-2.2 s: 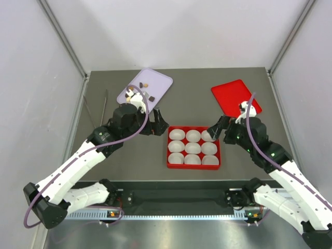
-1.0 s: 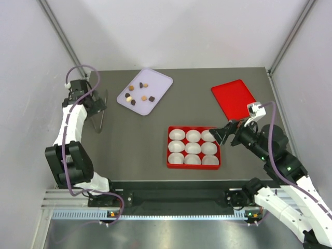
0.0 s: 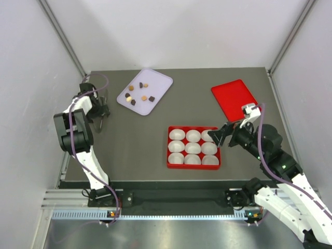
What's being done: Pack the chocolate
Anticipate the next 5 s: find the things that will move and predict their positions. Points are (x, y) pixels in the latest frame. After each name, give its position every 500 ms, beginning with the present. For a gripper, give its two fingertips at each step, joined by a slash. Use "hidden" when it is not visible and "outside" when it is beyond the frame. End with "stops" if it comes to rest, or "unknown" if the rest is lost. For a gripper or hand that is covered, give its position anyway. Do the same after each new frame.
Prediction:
metal tongs: (99, 111) (100, 113) (102, 118) (105, 118) (105, 115) (106, 111) (107, 108) (109, 113) (112, 129) (113, 135) (112, 134)
robot's left gripper: (93, 122)/(107, 117) (93, 120)/(105, 115) (99, 129)/(110, 124) (98, 129)/(111, 123) (100, 126)/(109, 122) (103, 121)/(111, 118) (112, 117)/(118, 116) (105, 117)/(113, 115) (106, 136)/(115, 134) (109, 143)/(120, 138) (106, 143)/(120, 135)
robot's right gripper: (209, 131)/(225, 126) (209, 131)/(225, 126) (208, 133)/(222, 128) (209, 134)/(223, 129) (209, 134)/(224, 129) (208, 136)/(222, 132) (207, 140)/(220, 136) (207, 141)/(220, 138) (208, 143)/(221, 139) (209, 144)/(223, 140) (212, 145)/(226, 141)

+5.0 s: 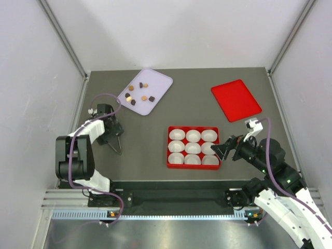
metal tongs: (112, 134) (110, 130) (106, 113) (118, 108) (137, 104) (143, 103) (145, 104) (146, 104) (148, 101) (160, 115) (181, 143)
dark square chocolate: (151, 99) (151, 99) (151, 99) (151, 99) (151, 99) (152, 99) (152, 99) (153, 98) (155, 93) (171, 106) (198, 136)
robot's left gripper: (106, 143)/(119, 134) (106, 141)/(117, 134) (103, 121)/(111, 116) (120, 116)/(127, 115) (134, 109)/(141, 109) (139, 106)/(146, 107) (141, 107)/(148, 108) (142, 107)/(148, 108) (144, 106)/(147, 106) (162, 116)/(165, 117) (184, 151)/(187, 153)
robot's right gripper: (212, 145)/(226, 141) (212, 145)/(227, 141) (212, 144)/(227, 140) (211, 143)/(226, 139) (209, 139)/(224, 137) (208, 137)/(224, 135) (208, 137)/(225, 135) (208, 137)/(225, 135) (208, 137)/(225, 135) (211, 133)/(228, 131) (220, 127)/(238, 128)

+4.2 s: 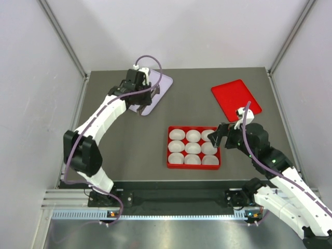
metal tongs: (148, 100) (170, 128) (191, 156) (192, 159) (192, 160) (188, 144) (151, 109) (126, 106) (129, 110) (133, 109) (163, 130)
dark square chocolate: (157, 90) (184, 120) (211, 150) (212, 154) (209, 161) (206, 162) stops
dark chocolate piece: hidden hidden (133, 102) (133, 102) (133, 102) (133, 102) hidden (133, 102) hidden hidden (186, 125)
robot's left gripper: (147, 102)/(151, 102) (174, 135)/(177, 137) (188, 157)/(191, 159) (189, 161)/(192, 163) (188, 161)/(193, 165) (192, 144)/(198, 148) (153, 111)/(160, 112) (124, 112)/(131, 110) (127, 115)/(133, 114) (129, 113)/(133, 112) (161, 128)/(165, 129)
robot's right gripper: (209, 135)/(226, 133) (215, 131)/(233, 130) (222, 127)/(240, 128) (223, 127)/(242, 128) (224, 127)/(242, 128) (223, 127)/(242, 128) (220, 131)/(238, 131) (218, 131)/(235, 131) stops

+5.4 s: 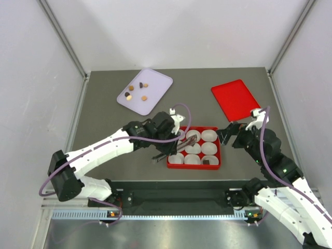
metal tongs: (175, 149) (176, 156) (176, 158) (175, 160) (175, 158) (172, 135) (153, 111) (143, 102) stops
dark chocolate piece: (192, 140) (194, 149) (195, 152) (193, 156) (193, 161) stops
robot's left gripper: (172, 151)/(176, 153) (173, 159)/(176, 161) (173, 160)/(176, 163) (172, 162)/(175, 165) (171, 161)/(175, 165) (173, 138)/(179, 142) (141, 112)/(148, 112) (140, 108)/(147, 108) stops

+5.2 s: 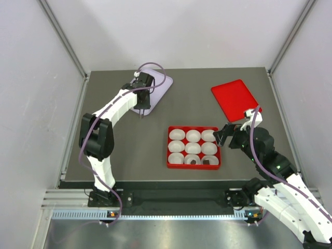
metal tongs: (143, 102) (144, 100) (161, 125) (159, 147) (157, 157) (157, 160) (158, 157) (158, 155) (158, 155) (159, 144) (159, 122)
caramel-coloured chocolate: hidden hidden (174, 116) (178, 140) (177, 152) (176, 156) (176, 154) (177, 151) (177, 156) (177, 161) (176, 162)
robot's left gripper: (140, 109)/(145, 109) (142, 106)/(147, 106) (158, 128)/(163, 129) (157, 150)/(161, 151) (155, 159)/(160, 161) (154, 163)/(159, 164) (155, 161)/(160, 162) (156, 157)/(161, 158) (155, 158)/(161, 160) (155, 157)/(161, 160) (154, 123)/(161, 125)

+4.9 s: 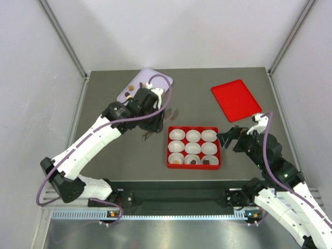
metal tongs: (160, 123) (146, 114) (132, 105) (129, 102) (129, 104) (129, 104) (132, 106) (138, 108) (148, 116) (154, 136) (159, 148)
cream-white chocolate: (129, 98) hidden hidden hidden hidden hidden hidden hidden (159, 102) (170, 125) (176, 139)
robot's left gripper: (154, 127)/(162, 128) (123, 108)/(131, 106) (123, 109)/(131, 108) (127, 109)/(134, 108) (126, 110)/(133, 109) (127, 110)/(134, 109) (128, 111)/(133, 110) (130, 111)/(135, 110) (146, 119)/(151, 120) (153, 145)/(157, 147) (156, 151)/(160, 153)

